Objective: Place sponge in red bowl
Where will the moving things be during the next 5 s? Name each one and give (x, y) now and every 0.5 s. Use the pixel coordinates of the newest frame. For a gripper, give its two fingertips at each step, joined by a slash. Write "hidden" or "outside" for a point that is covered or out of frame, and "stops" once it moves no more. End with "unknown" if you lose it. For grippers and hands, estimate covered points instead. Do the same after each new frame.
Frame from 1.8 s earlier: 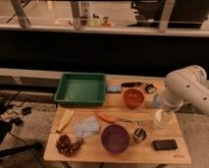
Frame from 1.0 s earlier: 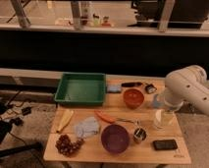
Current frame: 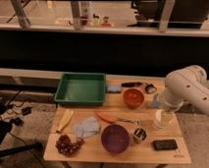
robot's right gripper: (162, 123)/(156, 99) (162, 123)/(156, 99) (162, 123)/(156, 99) (160, 121)/(154, 98) (143, 109)/(136, 89) (140, 103)/(132, 84) (138, 103)/(131, 84) (127, 101)/(118, 83) (123, 96)/(116, 78) (121, 95)/(116, 78) (116, 95)/(111, 78)

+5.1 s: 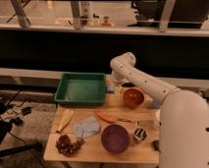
robot's right gripper: (115, 94)/(111, 77) (115, 94)/(112, 77) (115, 94)/(113, 78) (113, 95)/(111, 79) (115, 95)/(114, 80) stops

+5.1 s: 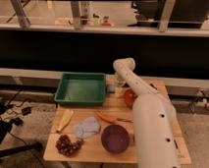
blue sponge: (114, 89) (114, 91) (114, 88) (116, 86) (121, 82) (126, 82) (131, 86) (132, 89) (132, 92) (132, 94) (132, 97)
robot's right gripper: (116, 95)/(114, 81) (115, 93)/(114, 85) (116, 93)/(115, 85) (119, 89)/(118, 81) (124, 85)/(124, 76) (130, 85)/(129, 76) (135, 89)/(134, 80) (137, 93)/(137, 84) (136, 96)/(136, 85) (137, 99)/(136, 81) (137, 99)/(136, 81)

